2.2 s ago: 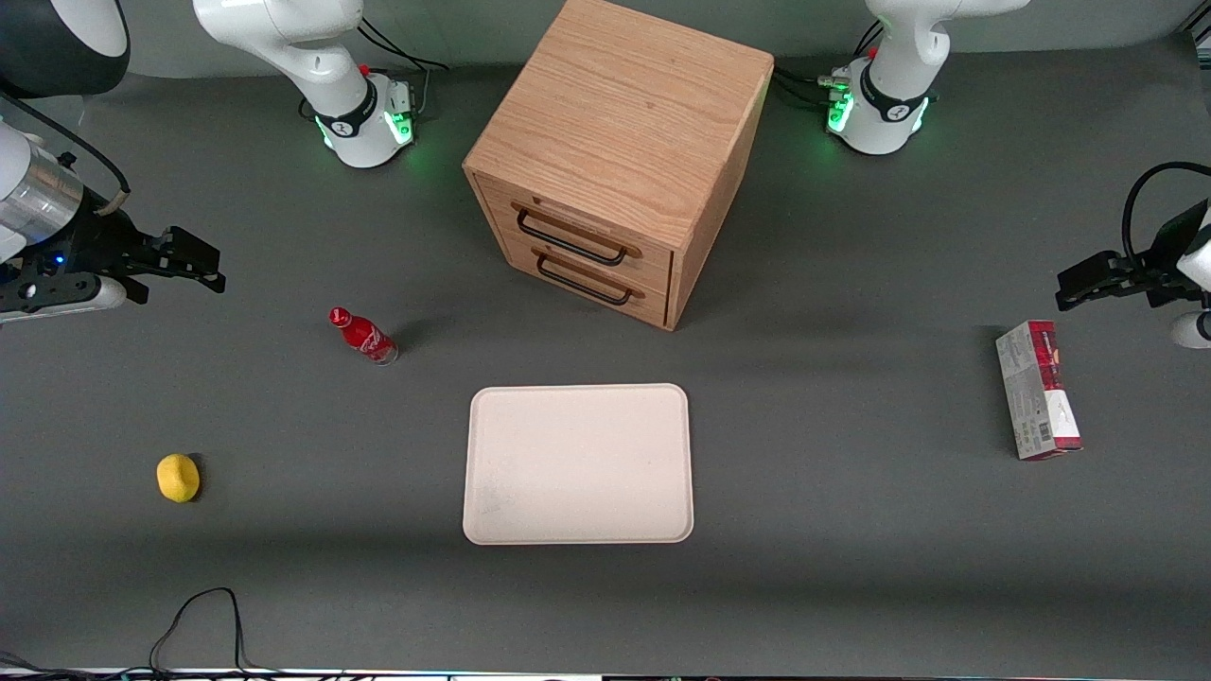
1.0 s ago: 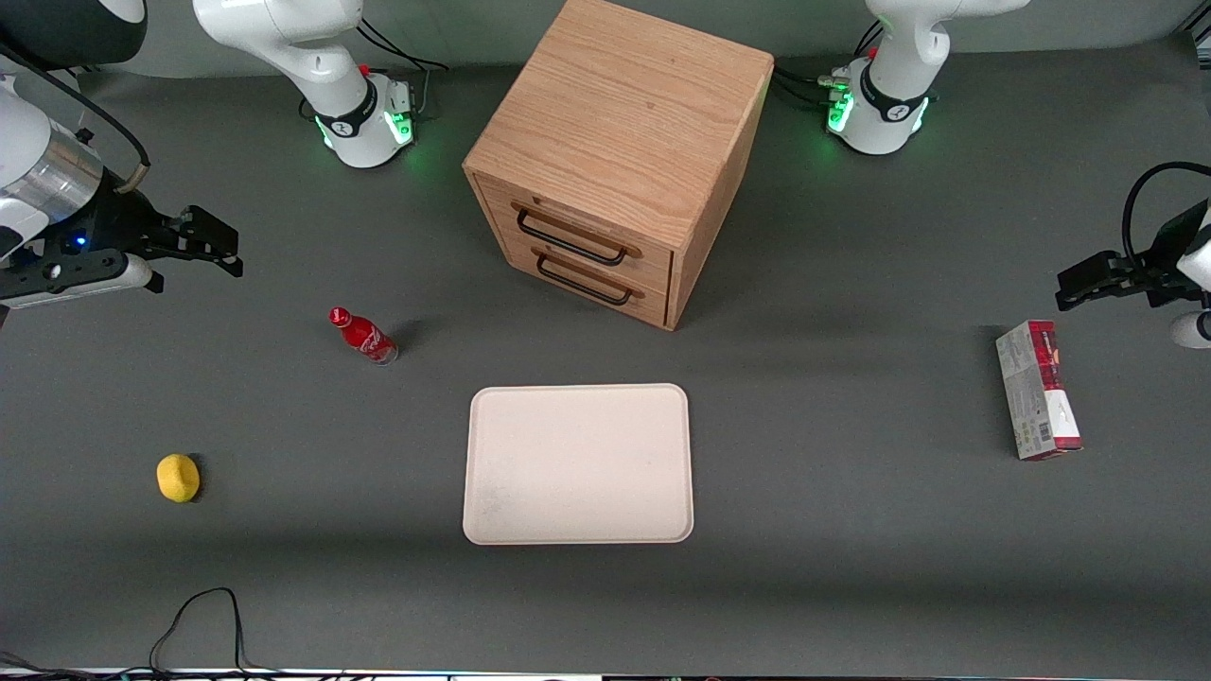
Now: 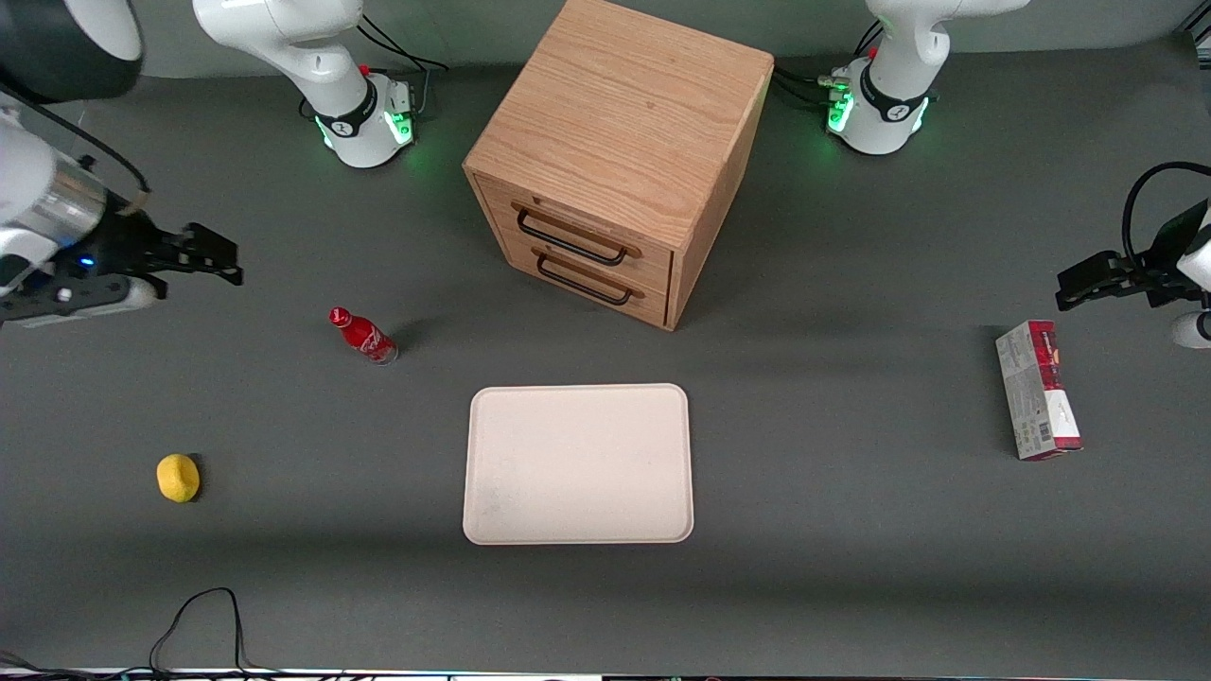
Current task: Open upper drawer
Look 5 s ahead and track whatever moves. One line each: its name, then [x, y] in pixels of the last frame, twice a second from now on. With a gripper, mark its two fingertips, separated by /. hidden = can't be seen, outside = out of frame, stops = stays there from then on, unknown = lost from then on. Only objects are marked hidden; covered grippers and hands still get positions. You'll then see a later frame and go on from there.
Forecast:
gripper: [165, 291]/[234, 279] [279, 303]/[342, 280] [371, 295]/[425, 255] [438, 294]/[483, 247] [497, 304]/[535, 255] [529, 298]/[562, 248] [548, 292]/[572, 238] [559, 286]/[579, 229] [558, 293]/[574, 237] stops

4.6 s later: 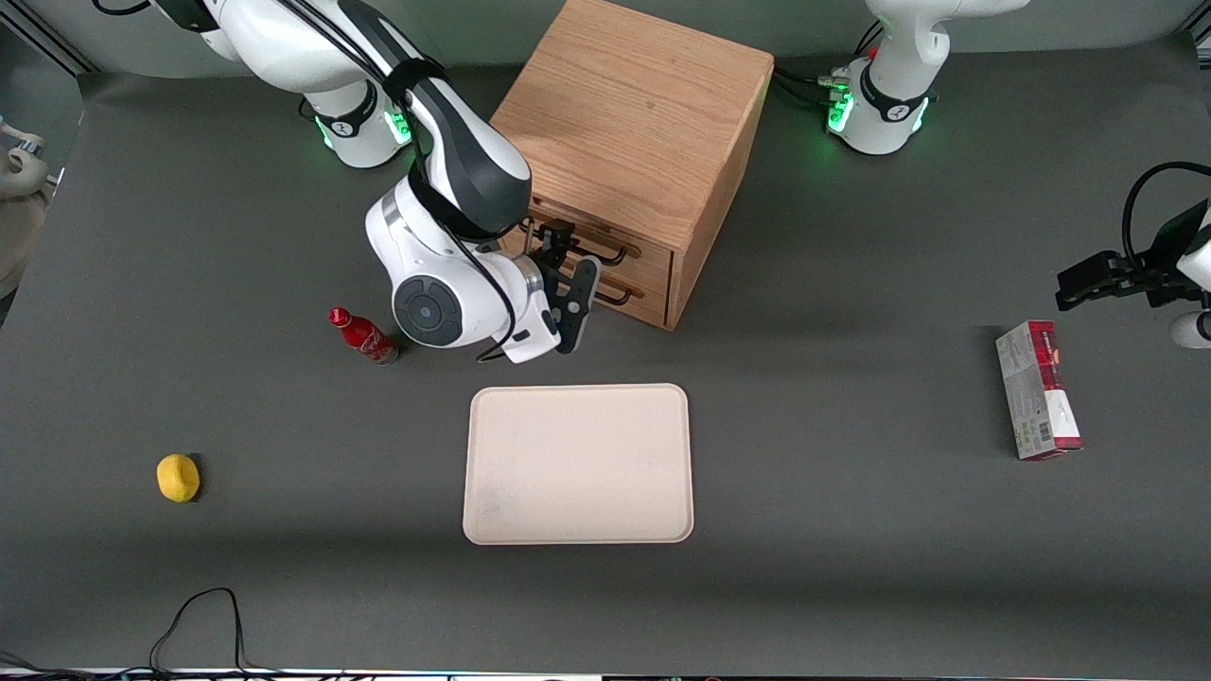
upper wooden drawer with black handle: [611, 157] [611, 157] [611, 159] [606, 168] [604, 171] [601, 176] [595, 187] [590, 197] [585, 208] [579, 220] [574, 232]
gripper: [558, 296]/[573, 241] [559, 296]/[574, 242] [558, 298]/[573, 243] [552, 314]/[567, 258] [554, 320]/[570, 264] [551, 331]/[568, 274] [539, 344]/[556, 287] [536, 351]/[553, 294] [527, 366]/[546, 308] [520, 381]/[540, 325] [513, 393]/[535, 337]

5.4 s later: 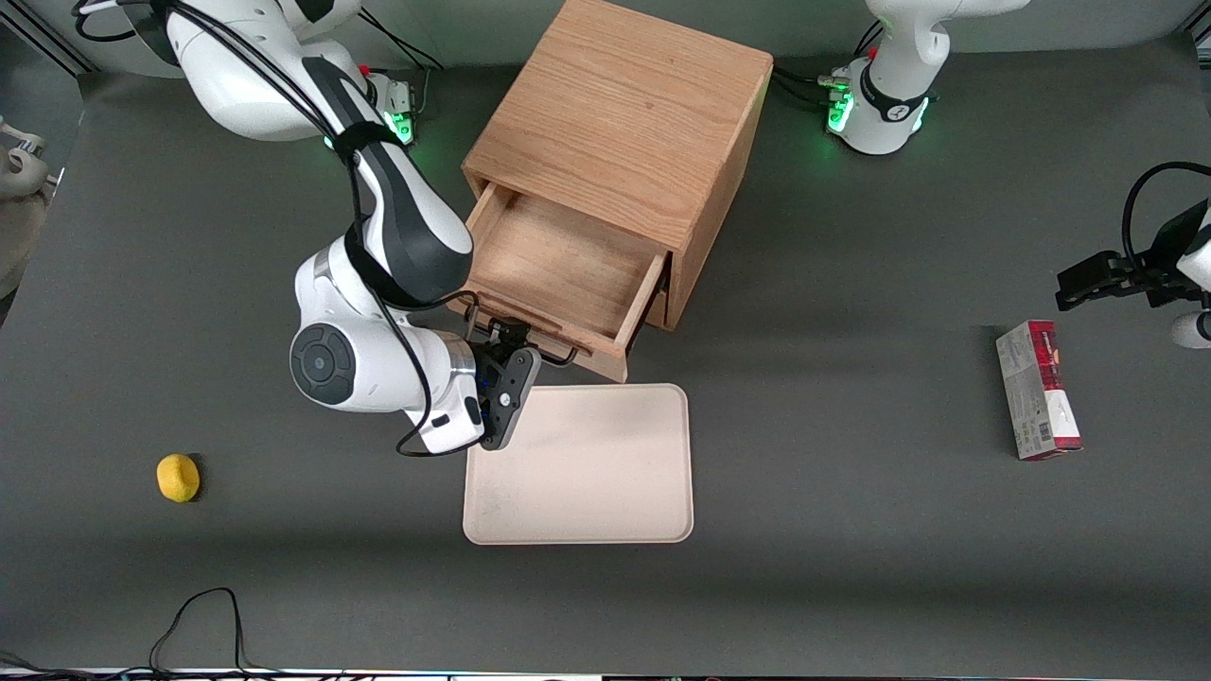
upper wooden drawer with black handle: [570, 240] [564, 249] [560, 258] [557, 263] [554, 267] [552, 271] [549, 276] [545, 284] [540, 292] stops
gripper: [509, 404]/[531, 348] [505, 414]/[528, 359] [499, 424]/[523, 368] [496, 428]/[519, 372] [490, 431]/[514, 374] [487, 432]/[511, 375] [477, 438]/[503, 381] [468, 449]/[495, 392] [457, 456]/[485, 400] [446, 467]/[475, 410] [425, 476]/[456, 418]

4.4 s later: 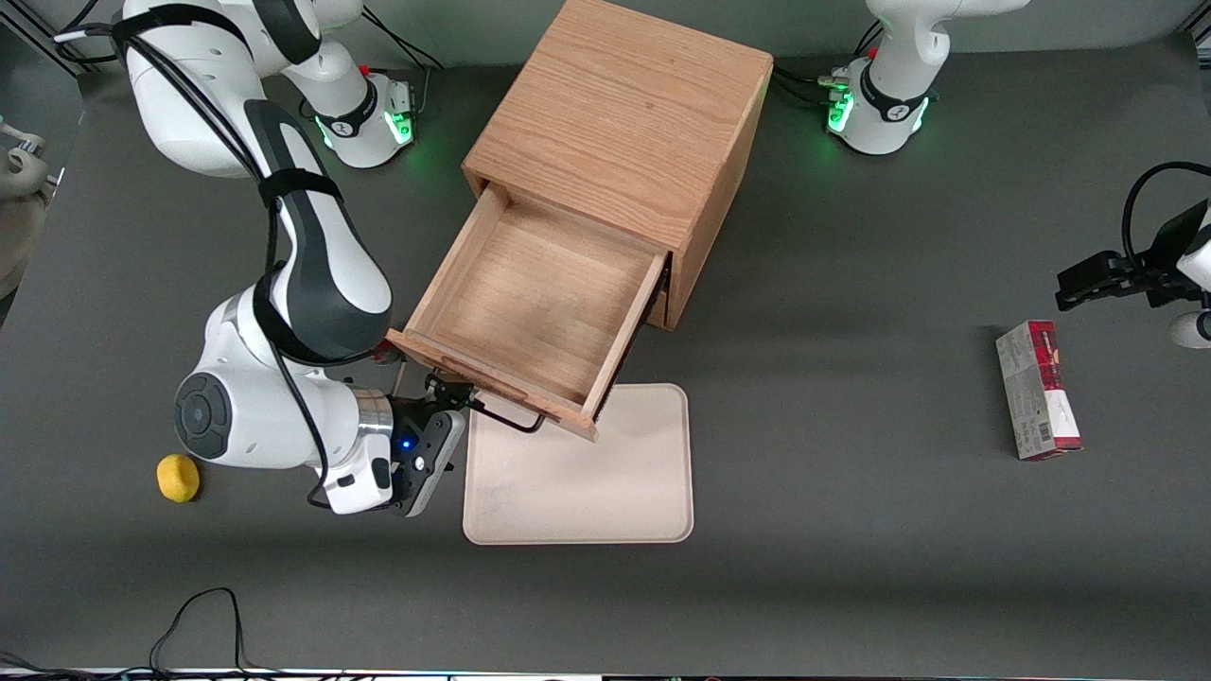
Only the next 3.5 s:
gripper: [450, 463]/[478, 407] [432, 474]/[463, 417] [373, 479]/[409, 420] [254, 410]/[307, 365] [214, 326]/[280, 307] [187, 305]/[252, 290] [158, 289]/[222, 278] [164, 275]/[230, 261]

